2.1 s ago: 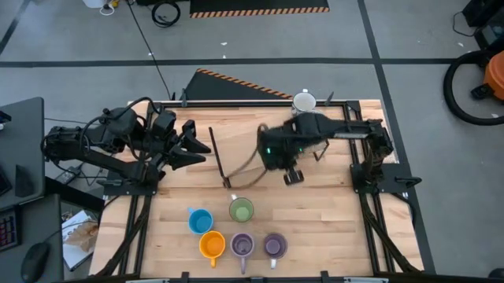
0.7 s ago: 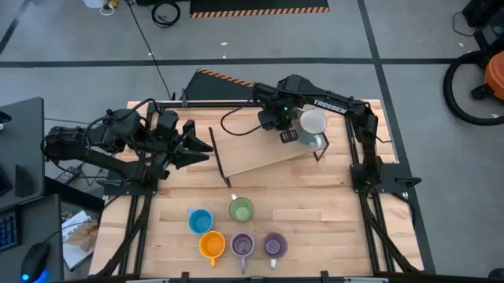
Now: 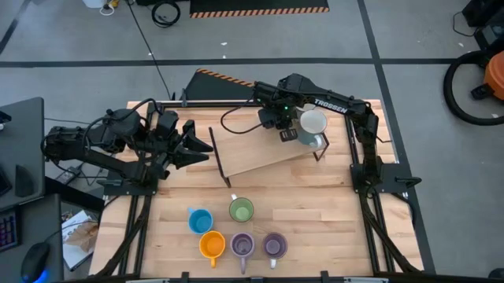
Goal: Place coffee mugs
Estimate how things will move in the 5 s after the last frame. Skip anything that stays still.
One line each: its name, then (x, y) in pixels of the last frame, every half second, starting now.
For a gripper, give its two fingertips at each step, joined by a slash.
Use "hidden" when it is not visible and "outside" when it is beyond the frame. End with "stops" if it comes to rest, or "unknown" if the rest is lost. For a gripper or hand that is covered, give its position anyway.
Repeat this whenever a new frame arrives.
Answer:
robot's left gripper: (213, 150)/(209, 157) (213, 150)/(209, 157) (213, 150)/(209, 157) (213, 150)/(209, 157) (213, 150)/(209, 157) (213, 162)/(211, 168) (190, 198)/(191, 205) (206, 220)/(206, 227) (210, 216)/(209, 223) (196, 177)/(191, 185) (187, 165)/(180, 172)
robot's right gripper: (279, 127)/(278, 124) (280, 127)/(279, 121) (280, 126)/(279, 122) (280, 126)/(280, 122) (284, 124)/(284, 116) (287, 125)/(287, 115) (278, 147)/(278, 136) (267, 167)/(268, 157) (256, 201)/(255, 190) (252, 220)/(247, 210) (251, 226)/(246, 219)

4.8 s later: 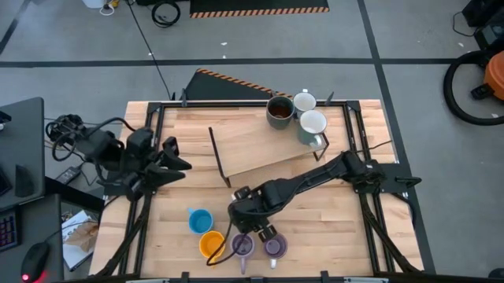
robot's left gripper: (190, 168)/(184, 175) (191, 166)/(186, 174) (190, 149)/(188, 157) (191, 150)/(190, 157) (191, 144)/(190, 151) (190, 138)/(190, 145) (192, 139)/(192, 146) (195, 142)/(195, 148) (194, 140)/(196, 146) (208, 146)/(211, 154) (240, 150)/(246, 160)
robot's right gripper: (251, 225)/(246, 217) (249, 225)/(245, 220) (257, 223)/(256, 222) (269, 210)/(268, 209) (269, 177)/(268, 176) (263, 152)/(262, 151) (264, 153)/(264, 151) (263, 146)/(261, 142) (265, 147)/(262, 138) (271, 132)/(271, 121) (293, 105)/(297, 93)

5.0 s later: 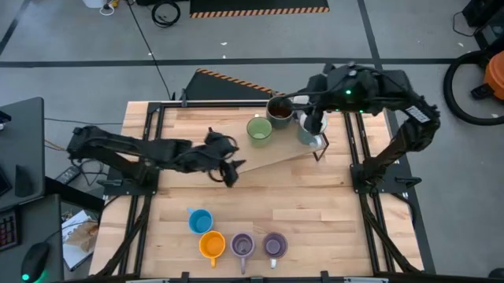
robot's left gripper: (240, 150)/(246, 160) (247, 144)/(256, 156) (264, 131)/(269, 145) (263, 128)/(266, 140) (263, 132)/(264, 141) (261, 129)/(262, 135) (260, 126)/(261, 131) (260, 123)/(261, 131) (258, 117)/(260, 127) (241, 165)/(242, 175) (226, 199)/(229, 207)
robot's right gripper: (293, 105)/(297, 93) (300, 112)/(303, 100) (301, 112)/(304, 100) (301, 113)/(304, 101) (300, 113)/(303, 102) (300, 113)/(303, 101) (300, 113)/(303, 102) (300, 113)/(303, 101) (300, 112)/(303, 101) (304, 99)/(308, 87) (300, 95)/(304, 82)

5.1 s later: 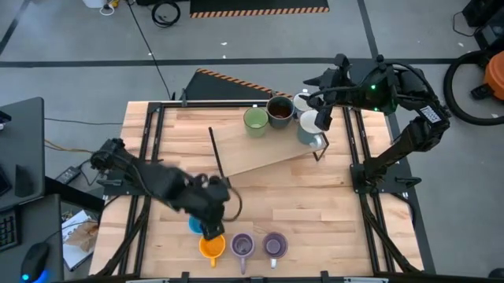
blue mug: (200, 221) hidden (200, 221) (197, 216) (193, 207) (188, 198) (197, 167) (210, 131) (220, 126) (223, 130) (226, 131)
robot's left gripper: (221, 206)/(224, 213) (207, 229)/(212, 234) (206, 223)/(216, 226) (207, 224)/(217, 226) (207, 222)/(211, 223) (202, 208)/(202, 208) (198, 155)/(199, 155) (221, 124)/(221, 124) (230, 130)/(230, 130) (231, 134)/(231, 135) (232, 134)/(234, 134)
robot's right gripper: (299, 96)/(304, 83) (296, 102)/(300, 90) (291, 120)/(292, 107) (288, 131)/(288, 118) stops

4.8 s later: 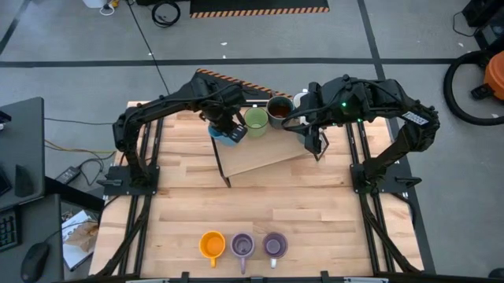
robot's left gripper: (231, 135)/(232, 135) (232, 132)/(237, 134) (236, 119)/(241, 123) (239, 153)/(241, 161) (241, 183)/(241, 192) (232, 185)/(232, 194) (223, 181)/(222, 190) (219, 173)/(219, 182) (215, 161)/(216, 170) (214, 157)/(216, 166) (213, 156)/(215, 165)
robot's right gripper: (285, 129)/(286, 117) (285, 129)/(286, 117) (285, 129)/(286, 117) (287, 129)/(288, 117) (287, 149)/(286, 137) (274, 185)/(273, 173) (280, 222)/(279, 210) (280, 247)/(278, 235) (280, 258)/(276, 246) (279, 264)/(274, 252) (280, 258)/(277, 249)

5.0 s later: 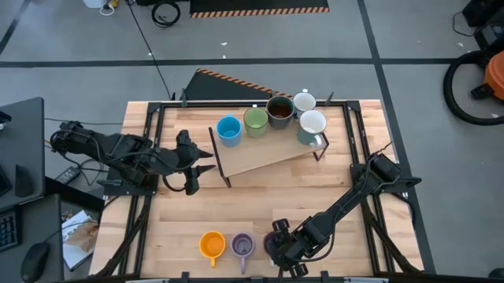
purple mug with white handle: (275, 247) (278, 239) (283, 223) (280, 192) (277, 162) (274, 150) (272, 147) hidden hidden hidden (276, 137)
robot's left gripper: (213, 156)/(215, 165) (213, 156)/(215, 165) (213, 156)/(216, 165) (213, 156)/(216, 165) (213, 155)/(216, 164) (214, 147)/(218, 155) (214, 146)/(218, 154) (214, 147)/(218, 155) (215, 147)/(218, 155) (215, 149)/(218, 157) (217, 152)/(220, 160)
robot's right gripper: (280, 258)/(277, 249) (284, 250)/(283, 248) (288, 236)/(287, 235) (291, 209)/(290, 207) (283, 177)/(282, 175) (279, 164)/(279, 163) (281, 161)/(280, 160) (281, 157)/(280, 155) (283, 150)/(279, 143) (286, 145)/(283, 136) (274, 156)/(272, 145)

